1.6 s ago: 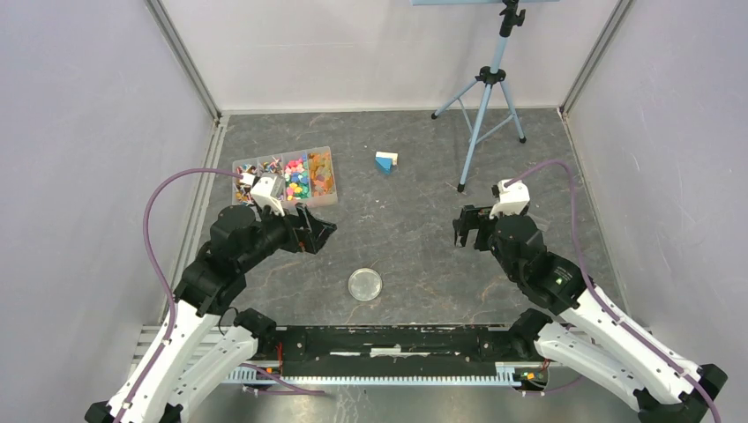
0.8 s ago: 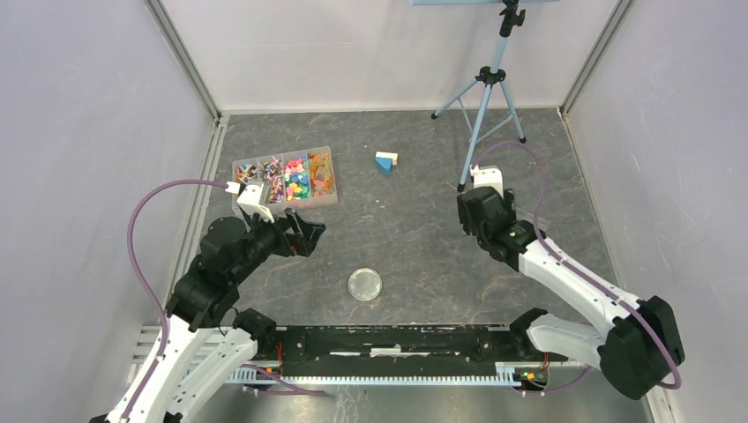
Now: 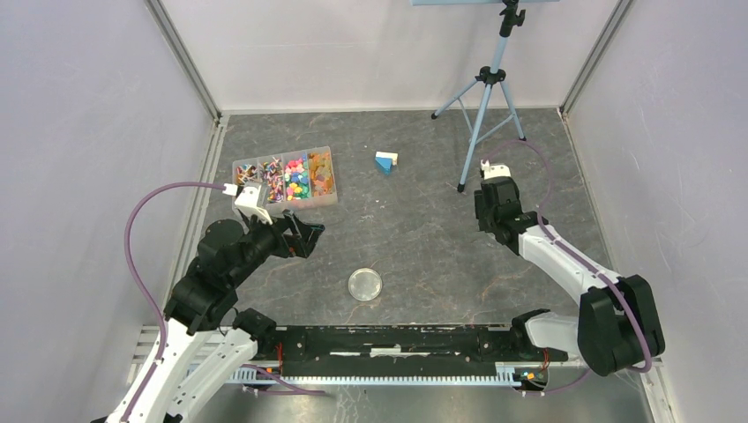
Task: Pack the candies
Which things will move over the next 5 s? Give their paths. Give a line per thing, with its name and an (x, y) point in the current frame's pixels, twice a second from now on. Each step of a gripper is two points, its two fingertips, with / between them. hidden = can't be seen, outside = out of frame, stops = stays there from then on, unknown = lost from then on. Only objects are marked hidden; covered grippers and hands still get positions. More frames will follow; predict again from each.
clear plastic scoop: (510, 210) (510, 210) (510, 210) (510, 210) (510, 210) (510, 210) (510, 210) (509, 210) (497, 212) (459, 224) (410, 236)
robot's left gripper: (293, 220)/(322, 224) (290, 219)/(319, 223) (266, 217)/(298, 216) (264, 217)/(296, 216) (264, 217)/(296, 215) (264, 217)/(296, 215) (265, 217)/(297, 216) (266, 218)/(299, 216) (268, 218)/(300, 217) (284, 223)/(315, 224) (336, 234)/(355, 239)
robot's right gripper: (483, 218)/(496, 217) (468, 220)/(469, 220) (389, 229)/(389, 229) (362, 242)/(365, 239) (400, 200)/(426, 181) (466, 204)/(492, 184) (486, 203)/(510, 186) (484, 209)/(504, 195) (483, 210)/(501, 201) (446, 201)/(460, 198) (415, 218)/(415, 218)

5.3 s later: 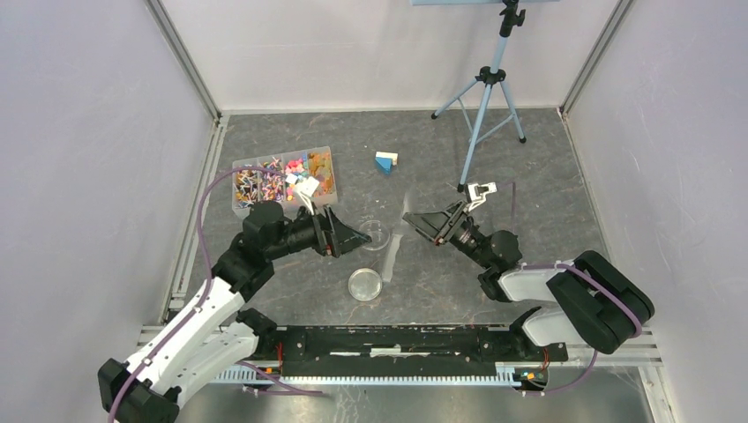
clear plastic scoop: (397, 235) (389, 228) (386, 222) (375, 213) (369, 215) stops
robot's left gripper: (356, 234)/(370, 238) (381, 248)/(392, 254) (379, 250)/(383, 252) (358, 236)/(365, 240) (343, 233)/(350, 239) (341, 228)/(347, 235) (341, 229)/(346, 237) (334, 215)/(349, 239) (332, 207)/(350, 235) (337, 209)/(354, 238) (348, 217)/(356, 234)
robot's right gripper: (404, 215)/(403, 216) (398, 208)/(396, 208) (395, 209)/(392, 210) (406, 195)/(410, 189) (396, 184)/(412, 183) (396, 192)/(405, 192) (396, 199)/(400, 199) (397, 202)/(397, 202) stops

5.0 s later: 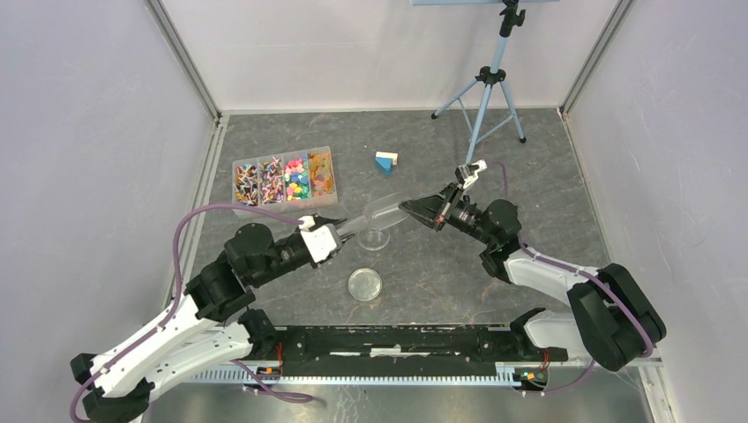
clear plastic scoop: (369, 217) (356, 211) hidden hidden (237, 196) (239, 195) (241, 194) hidden hidden hidden hidden
robot's left gripper: (350, 220)/(355, 232) (343, 211)/(349, 219) (273, 186)/(283, 188) (245, 190)/(254, 190) (225, 199)/(234, 198) (229, 195)/(238, 194) (236, 194)/(245, 193) (238, 199)/(246, 199) (241, 209)/(249, 208) stops
robot's right gripper: (400, 205)/(400, 205) (414, 200)/(423, 205) (437, 208)/(460, 199) (443, 219)/(469, 203) (440, 223)/(465, 206) stops

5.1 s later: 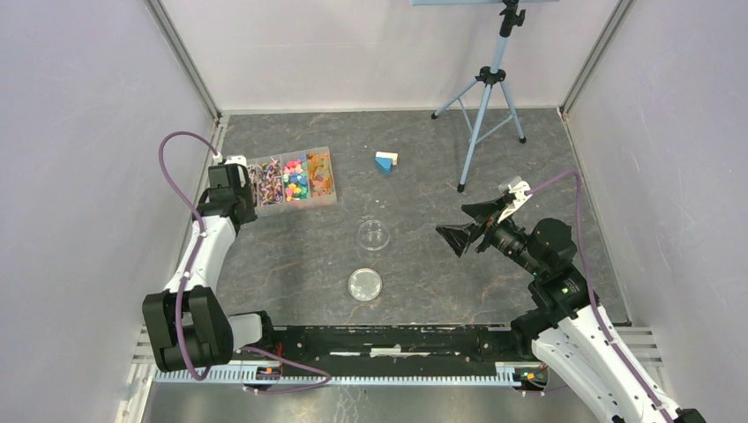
clear plastic scoop: hidden hidden hidden (238, 194) (238, 191) (242, 181) (262, 176) (309, 185) (339, 230) (346, 240) (354, 242)
red lollipop: hidden hidden hidden hidden (243, 178) (245, 178) (266, 179) (316, 185) (346, 229) (357, 241) (377, 245)
robot's left gripper: (238, 214)/(247, 213) (237, 216)/(246, 215) (237, 217)/(245, 216) (237, 218)/(246, 217) (236, 213)/(245, 212) (235, 203)/(244, 202) (249, 191)/(258, 192) (293, 203)/(301, 207) (316, 237)/(321, 242) (318, 242)/(324, 248) (324, 247)/(328, 253)

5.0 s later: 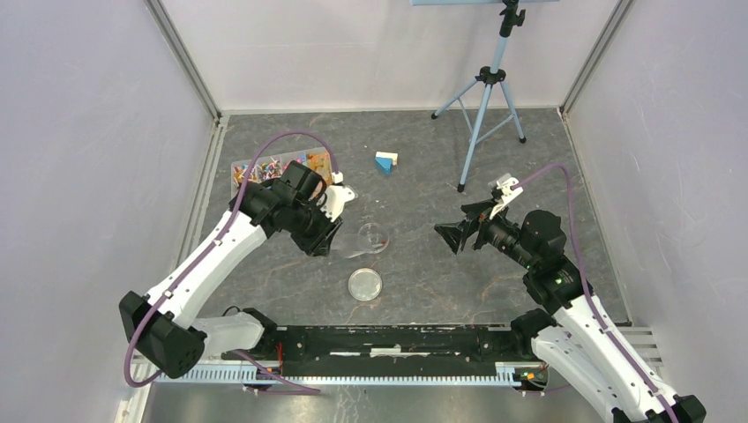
clear plastic scoop: (355, 244) (339, 212) hidden (241, 198) (238, 198) (239, 200) (240, 200) (241, 200) (242, 200) hidden hidden
robot's left gripper: (323, 247)/(328, 253) (317, 220)/(323, 226) (257, 201)/(267, 203) (234, 201)/(244, 201) (234, 202)/(243, 202) (234, 202)/(243, 201) (240, 213)/(248, 212) (242, 218)/(250, 217) stops

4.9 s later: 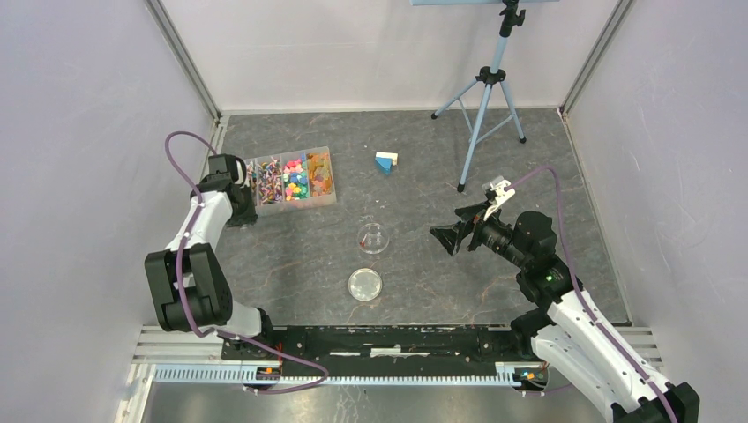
clear plastic scoop: hidden hidden hidden hidden (242, 189) (243, 179) (244, 169) (260, 171) (315, 189) (344, 214) (353, 231)
small bunch of lollipops: (248, 176) (248, 175) (248, 174) (247, 173) (247, 172) (246, 166) (247, 161) (265, 165) (322, 183) (350, 211) (358, 230)
robot's left gripper: (244, 224)/(252, 222) (243, 223)/(251, 221) (242, 223)/(250, 222) (241, 224)/(249, 222) (239, 222)/(248, 220) (242, 212)/(250, 211) (242, 199)/(251, 198) (253, 199)/(261, 198) (300, 215)/(308, 218) (323, 237)/(330, 243) (323, 252)/(329, 257)

